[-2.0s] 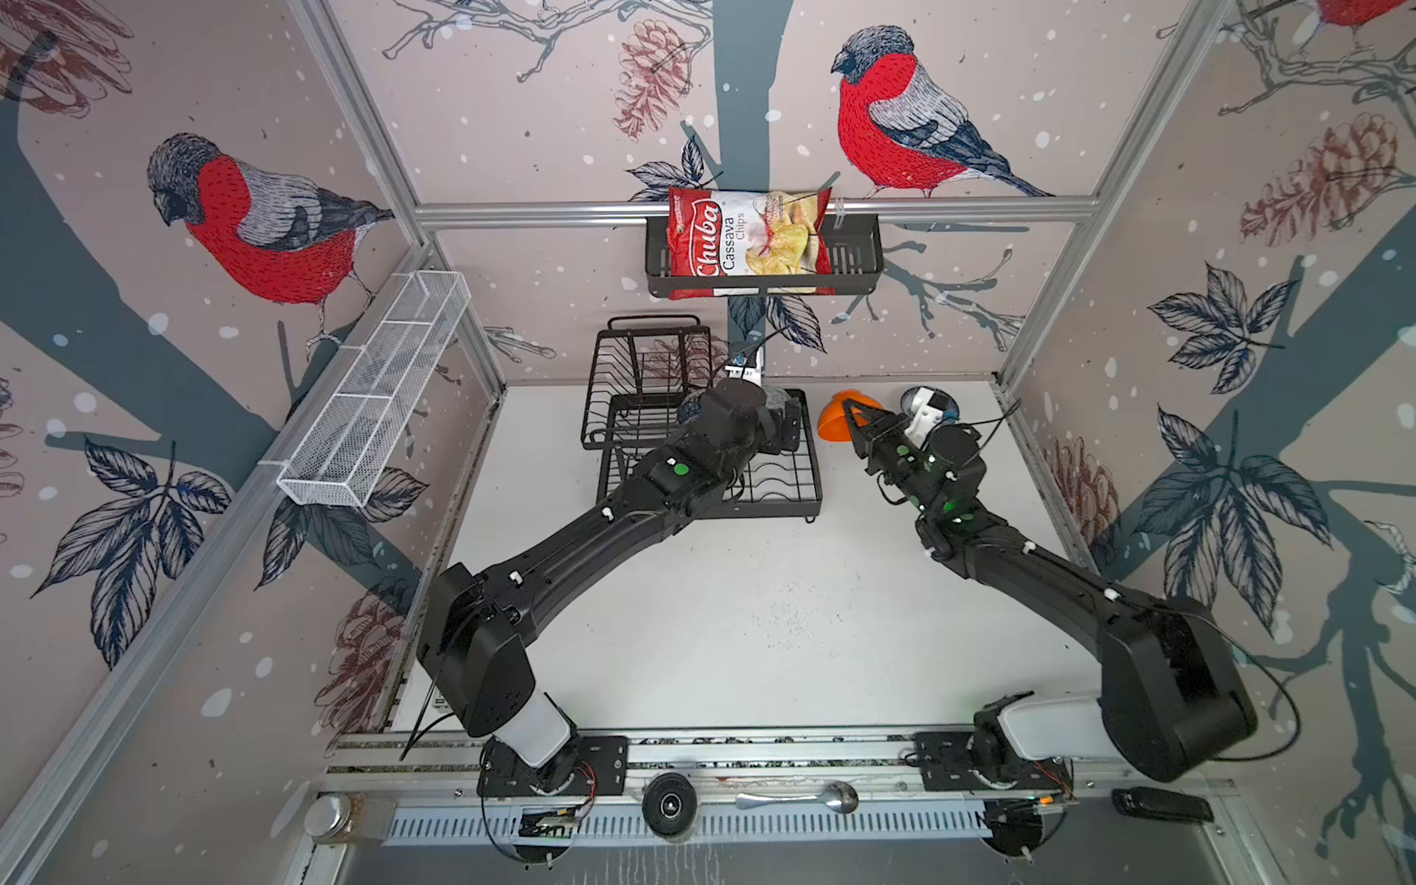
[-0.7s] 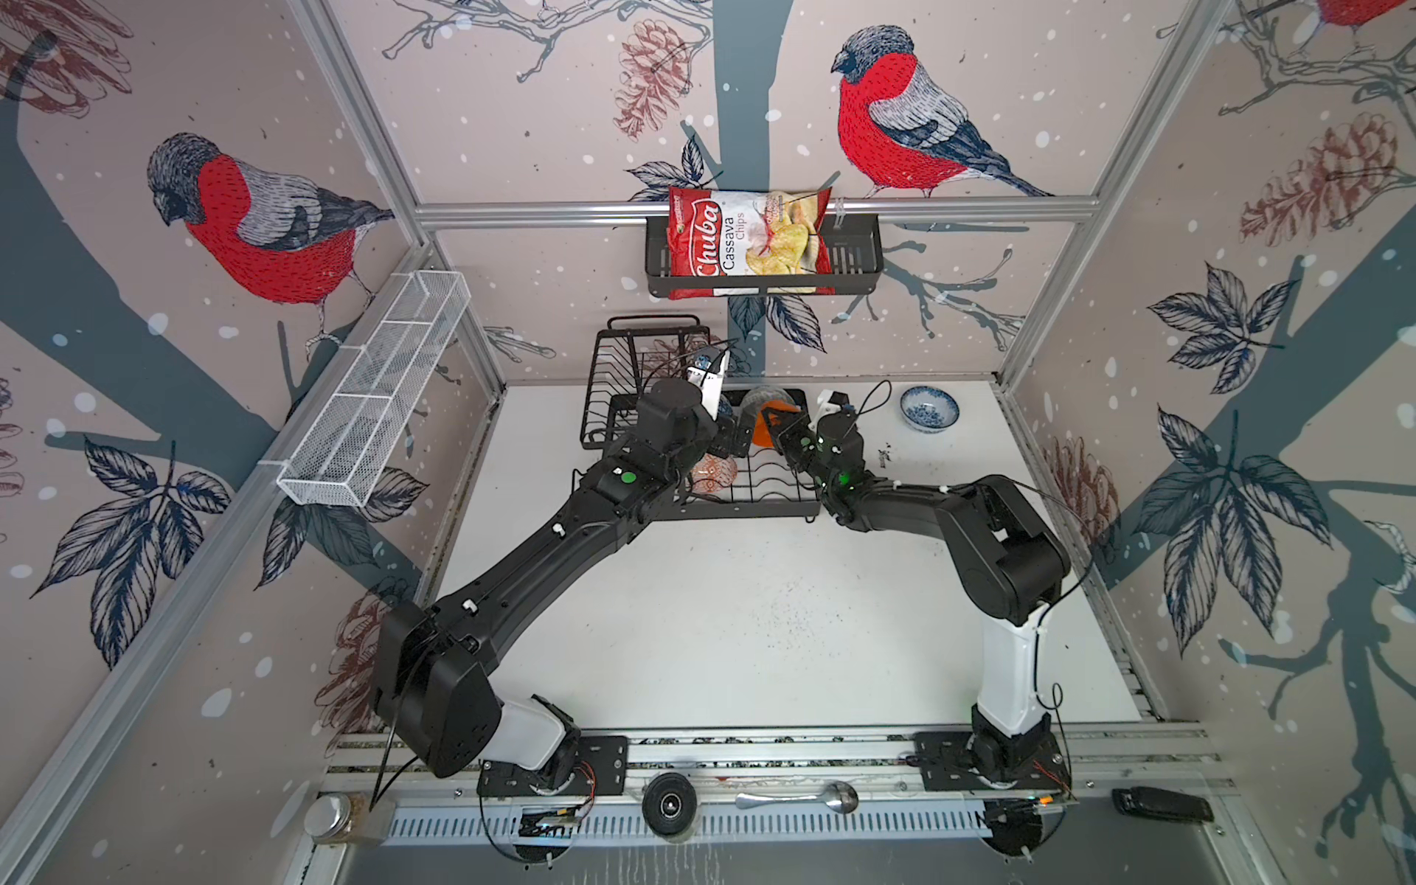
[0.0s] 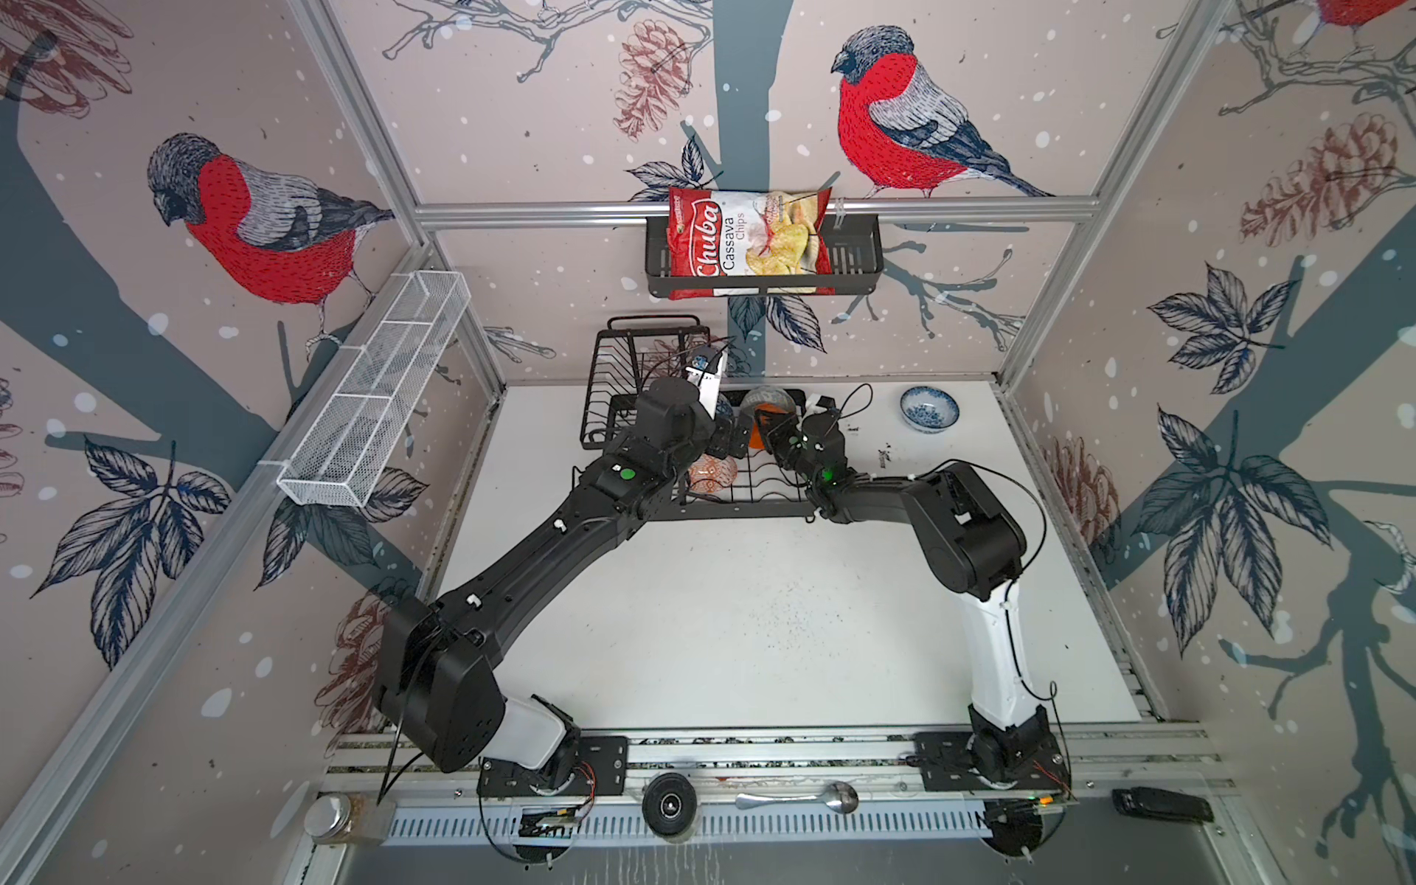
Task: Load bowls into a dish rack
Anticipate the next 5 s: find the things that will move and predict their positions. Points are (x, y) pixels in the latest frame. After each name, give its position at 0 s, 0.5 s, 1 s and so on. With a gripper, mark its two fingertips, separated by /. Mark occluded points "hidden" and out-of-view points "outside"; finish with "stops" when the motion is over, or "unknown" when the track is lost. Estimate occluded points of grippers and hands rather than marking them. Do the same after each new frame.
robot's left gripper: (694, 389)/(751, 408) (690, 389)/(746, 406) (691, 389)/(747, 406) (692, 389)/(747, 405) (691, 388)/(747, 404) (691, 387)/(747, 403) (690, 386)/(746, 403) (690, 387)/(746, 404) (712, 382)/(771, 407) (787, 383)/(842, 411) (815, 388)/(867, 415)
robot's right gripper: (754, 412)/(755, 414) (753, 409)/(754, 411) (753, 415)/(754, 417) (754, 419)/(755, 422) (751, 421)/(753, 428) (752, 415)/(755, 426) (756, 411)/(761, 425) (777, 392)/(791, 412) (849, 393)/(883, 425) (943, 406)/(983, 441) (946, 411)/(982, 440)

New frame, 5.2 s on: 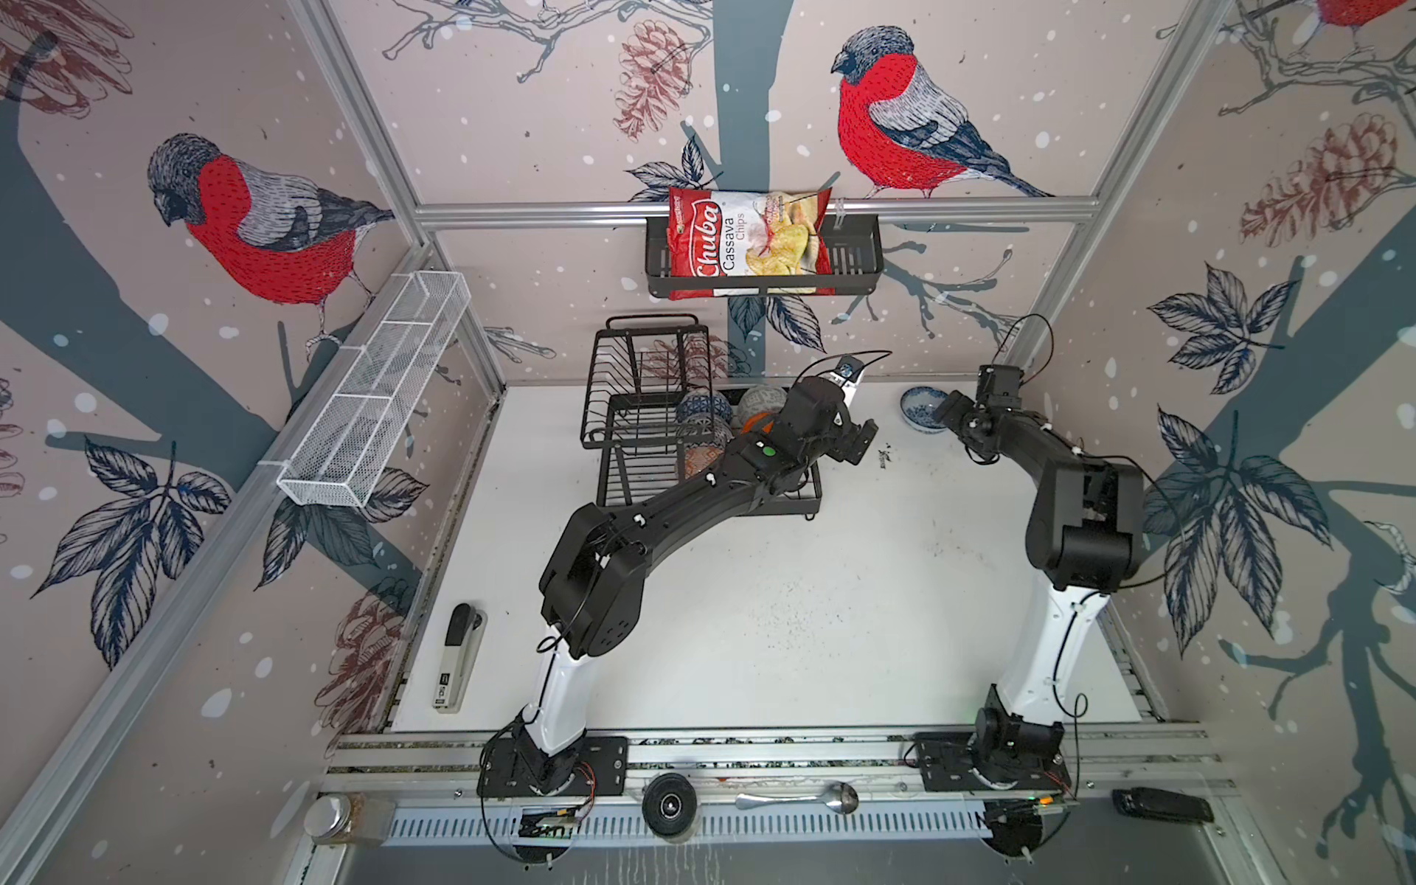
blue and white floral bowl: (929, 407) (929, 407) (929, 409) (913, 426) (893, 448) (874, 448) (867, 436) (858, 436) (844, 434) (834, 435) (821, 430)
robot's left gripper: (820, 393)/(870, 421) (818, 399)/(867, 427) (813, 403)/(862, 431) (803, 410)/(854, 436) (798, 438)/(852, 457) (810, 444)/(864, 452) (811, 444)/(851, 446) (827, 441)/(838, 441) (814, 434)/(819, 434) (805, 434)/(810, 434) (793, 429)/(798, 429)
robot's right gripper: (940, 411)/(974, 438) (937, 418)/(961, 436) (942, 427)/(950, 432) (932, 437)/(935, 439) (912, 469)/(915, 471) (893, 453)/(897, 455) (891, 439)/(894, 441) (880, 442)/(883, 444) (866, 441)/(869, 442) (858, 441)/(861, 443) (845, 431)/(859, 435)

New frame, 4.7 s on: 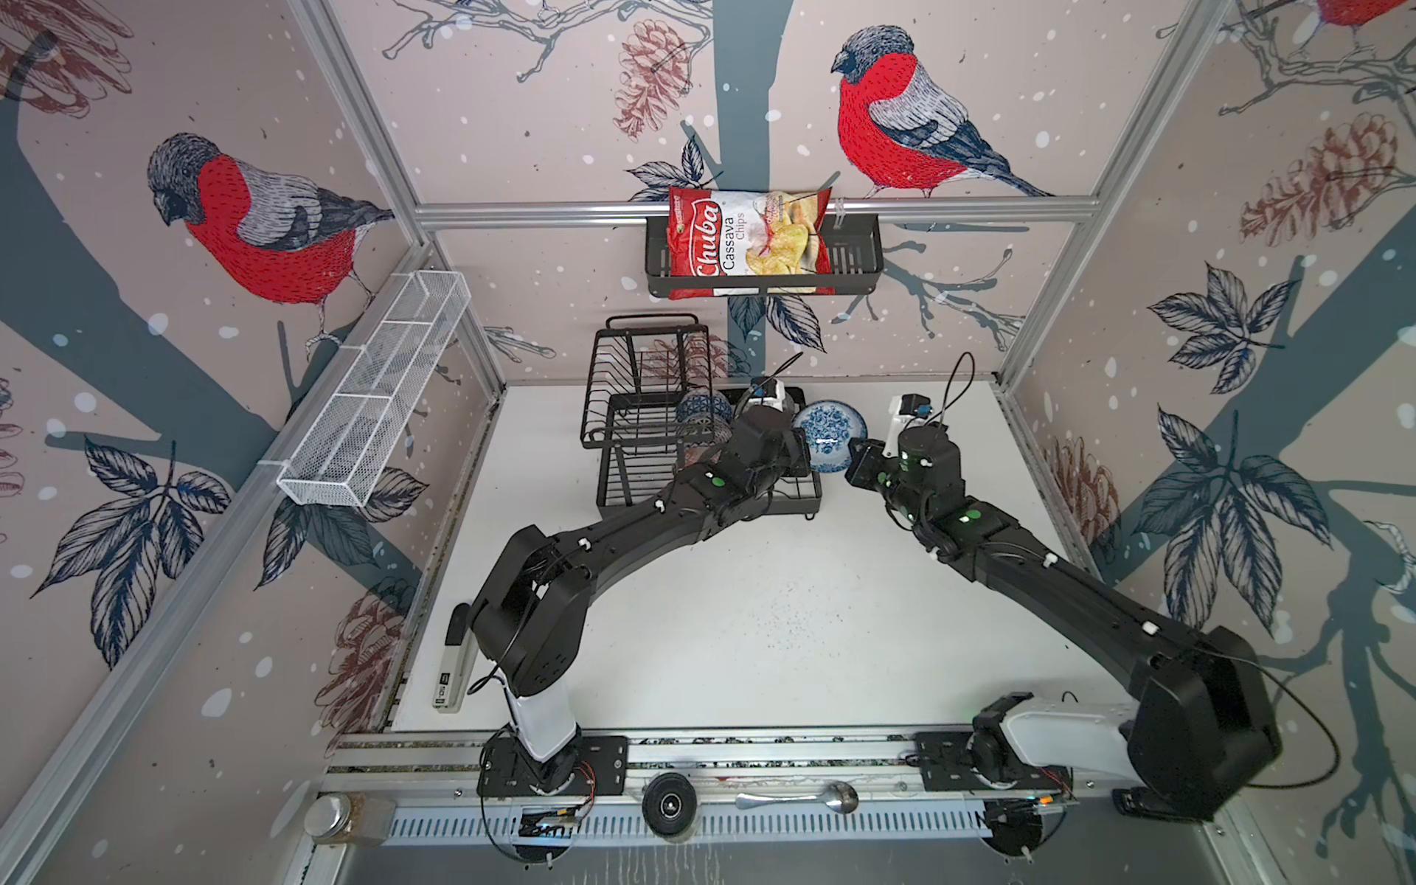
blue and white floral bowl: (830, 436) (815, 427) stops
robot's left gripper: (799, 434)/(804, 434) (788, 425)/(793, 425) (764, 422)/(769, 421) (766, 423)/(771, 422) (773, 419)/(778, 419) (776, 423)/(781, 423) (772, 423)/(777, 422) (772, 422)/(778, 422) (773, 424)/(779, 424) (773, 425)/(778, 425) (765, 423)/(791, 424)
robot's right gripper: (852, 441)/(856, 442) (842, 427)/(862, 435) (855, 404)/(894, 428) (855, 385)/(867, 422) (827, 385)/(823, 420) (826, 378)/(817, 405) (819, 392)/(816, 399) stops

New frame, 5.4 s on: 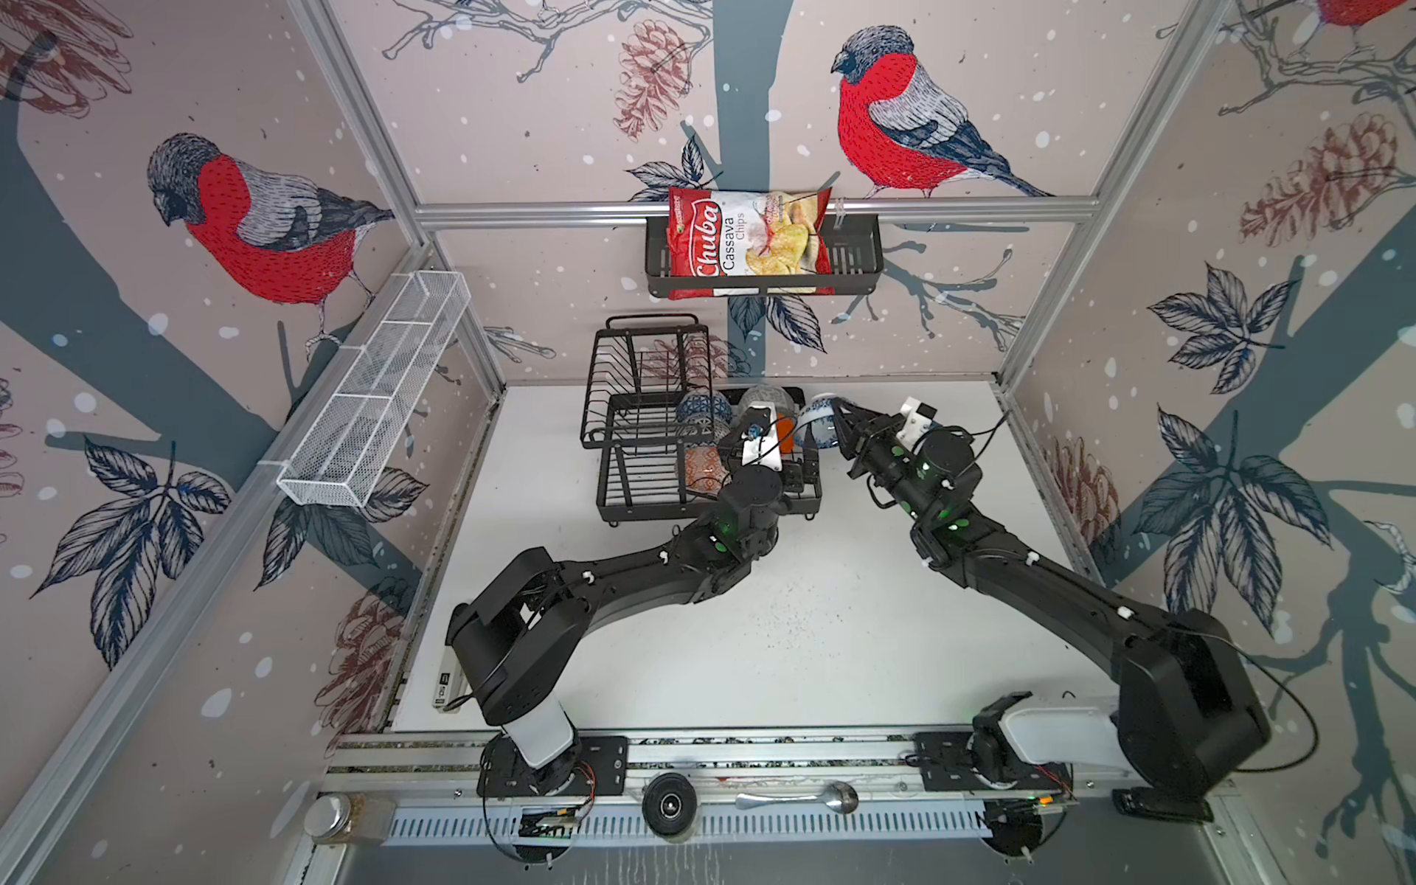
blue and white floral bowl: (821, 423) (841, 425) (814, 435) (787, 445) (774, 451) (771, 455) stops
robot's left gripper: (747, 421)/(808, 424) (754, 407)/(817, 418) (722, 387)/(782, 408) (708, 404)/(763, 424) (706, 408)/(760, 426) (711, 409)/(765, 428) stops
robot's right gripper: (834, 401)/(832, 404) (852, 404)/(851, 407) (823, 421)/(823, 424) (787, 426)/(787, 428) (775, 432)/(775, 435) (769, 436)/(769, 438) (765, 438)/(765, 441) (759, 438)/(759, 440) (764, 446)/(765, 449) stops

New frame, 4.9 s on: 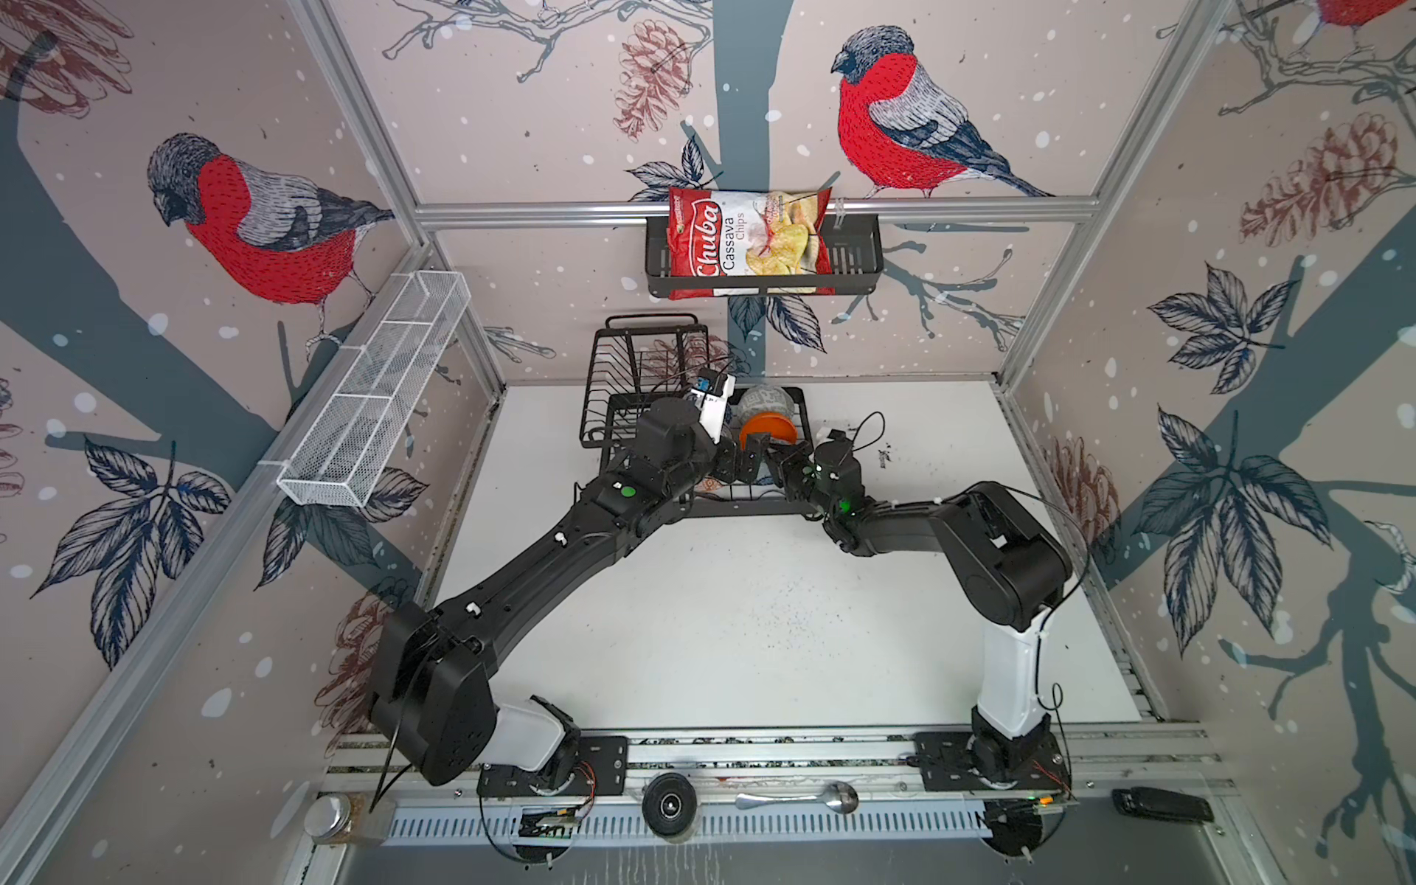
robot's left gripper: (715, 417)/(768, 436) (715, 419)/(768, 437) (715, 418)/(768, 437) (716, 419)/(769, 437) (716, 419)/(769, 437) (715, 418)/(768, 437) (715, 418)/(767, 436) (710, 420)/(763, 440) (639, 380)/(705, 392) (522, 464)/(586, 437) (499, 534)/(553, 502)
robot's right gripper: (761, 447)/(761, 450) (758, 449)/(759, 453) (758, 449)/(760, 457) (758, 449)/(762, 461) (758, 441)/(762, 455) (760, 440)/(764, 454) (765, 432)/(770, 447) (774, 418)/(787, 443) (831, 386)/(863, 417) (996, 437)/(1033, 482) (988, 483)/(1034, 525)

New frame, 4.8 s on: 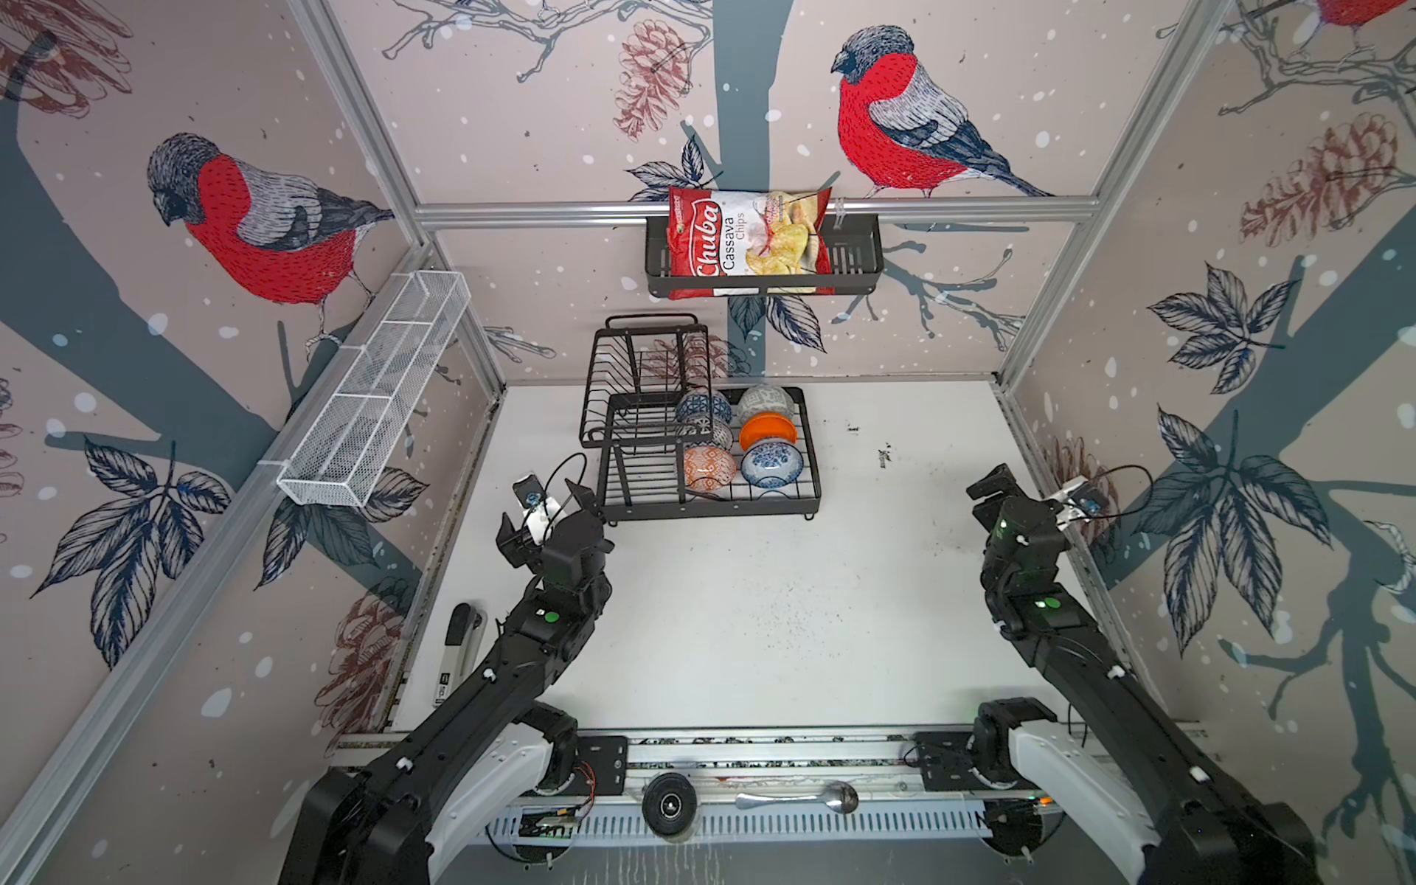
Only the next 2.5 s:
robot's left gripper: (507, 515)/(565, 484) (498, 541)/(549, 509) (503, 535)/(557, 507) (508, 524)/(565, 500) (526, 500)/(581, 484) (526, 500)/(582, 485)
robot's right gripper: (1001, 468)/(1041, 513) (983, 491)/(1032, 530) (974, 502)/(1027, 535) (974, 495)/(1028, 527) (965, 495)/(1022, 522) (960, 485)/(1016, 507)

